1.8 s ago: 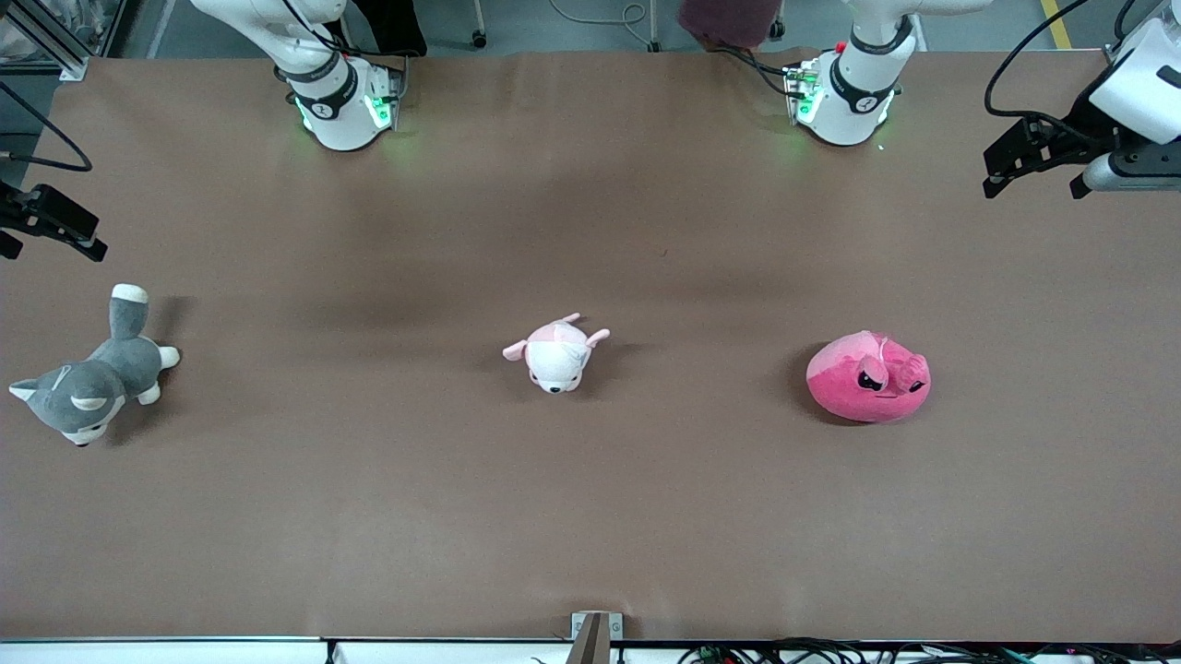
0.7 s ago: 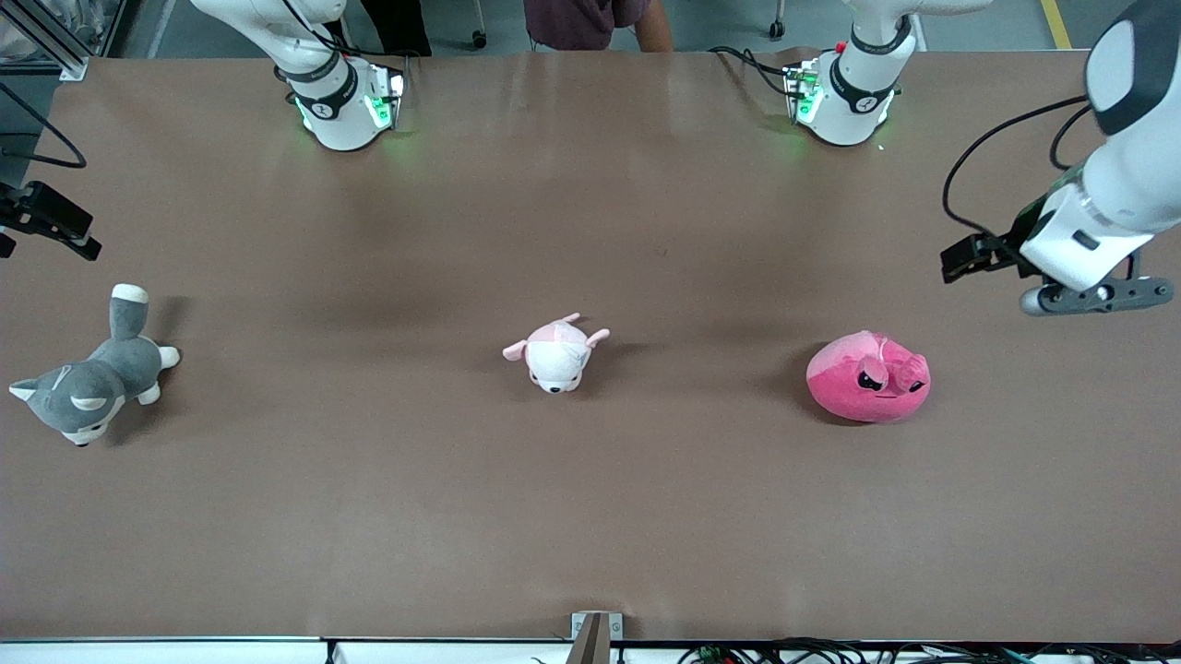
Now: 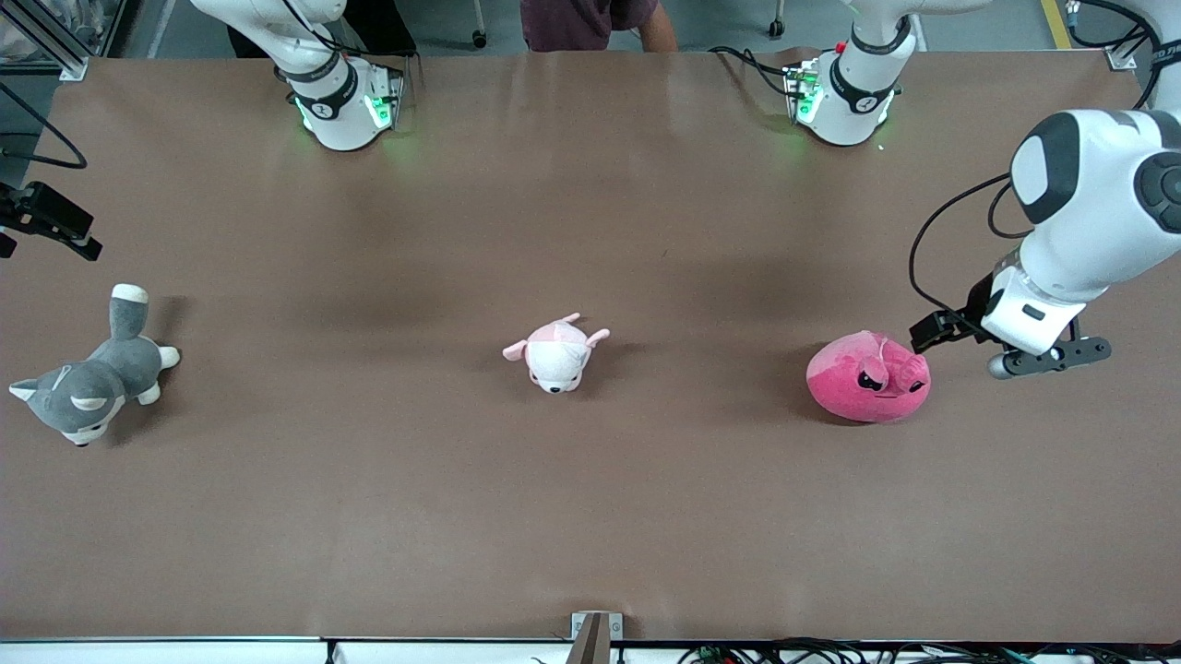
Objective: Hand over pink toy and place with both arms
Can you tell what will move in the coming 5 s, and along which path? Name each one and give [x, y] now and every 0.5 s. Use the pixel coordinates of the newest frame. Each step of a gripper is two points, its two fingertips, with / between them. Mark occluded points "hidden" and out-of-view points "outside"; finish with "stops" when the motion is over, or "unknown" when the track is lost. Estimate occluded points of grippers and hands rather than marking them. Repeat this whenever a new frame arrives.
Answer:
round bright pink plush toy: [867, 376] [867, 376] [867, 376] [868, 377] [894, 405] [825, 381] [665, 338] [568, 284] [484, 282] [472, 276] [473, 276]
robot's left gripper: [919, 348]/[976, 337] [904, 375]/[953, 366] [902, 380]/[938, 373] [915, 378]/[920, 377] [916, 380]/[920, 379] [864, 343]/[869, 343] [691, 306]/[696, 306] [561, 246]/[566, 245] [480, 242]/[485, 241] [468, 237]/[472, 236] [466, 235]/[470, 234]
robot's right gripper: [14, 251]/[94, 254] [15, 250]/[95, 253] [14, 250]/[94, 253] [14, 250]/[94, 253] [18, 252]/[97, 255] [44, 246]/[122, 246] [183, 243]/[242, 227] [277, 242]/[324, 218] [321, 236]/[359, 212] [379, 255]/[418, 230] [395, 261]/[435, 237]

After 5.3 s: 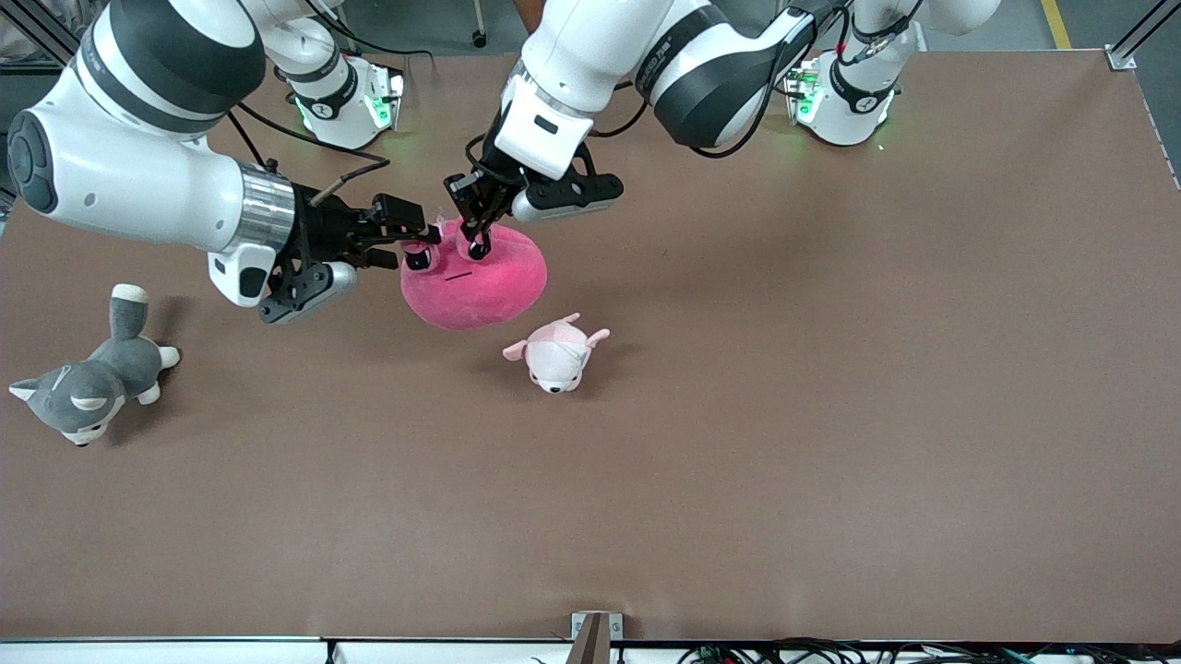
round bright pink plush toy: [474, 277] [479, 275] [479, 275] [426, 288] [362, 324] [297, 363] [281, 378] [306, 369] [306, 376] [302, 379] [297, 383]
robot's left gripper: [466, 235]/[470, 234] [466, 235]/[470, 234] [466, 236]/[471, 235] [466, 252]/[508, 242] [627, 316]/[688, 291] [829, 333]/[898, 313] [963, 289]/[1047, 281] [985, 225]/[1067, 217] [988, 210]/[1068, 203] [977, 202]/[1057, 198] [983, 195]/[1064, 193]
robot's right gripper: [399, 260]/[439, 236] [416, 254]/[439, 241] [425, 250]/[432, 246] [392, 258]/[398, 255] [297, 297]/[301, 295] [250, 339]/[254, 337] [236, 357]/[239, 354] [259, 353]/[261, 350] [260, 358]/[262, 356] stops

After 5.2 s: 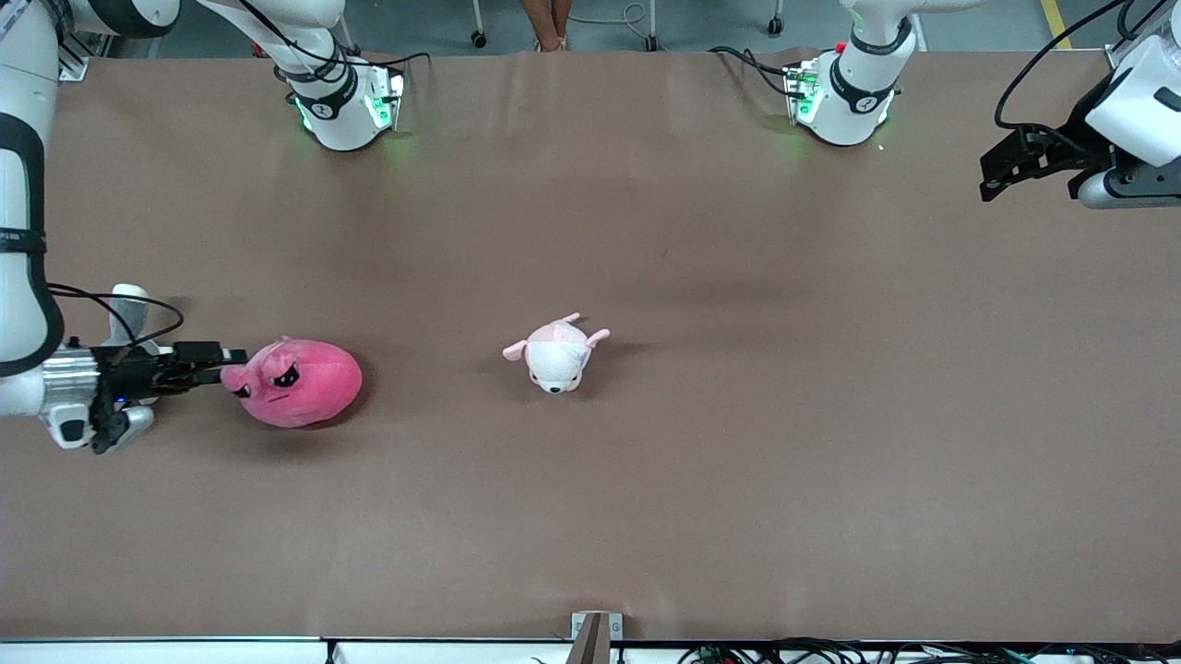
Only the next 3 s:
robot's right gripper: [227, 373]/[246, 356] [136, 377]/[174, 355] [59, 340]/[128, 331] [4, 311]/[84, 311] outside/[71, 300] [10, 268]/[89, 269] [14, 261]/[93, 262]

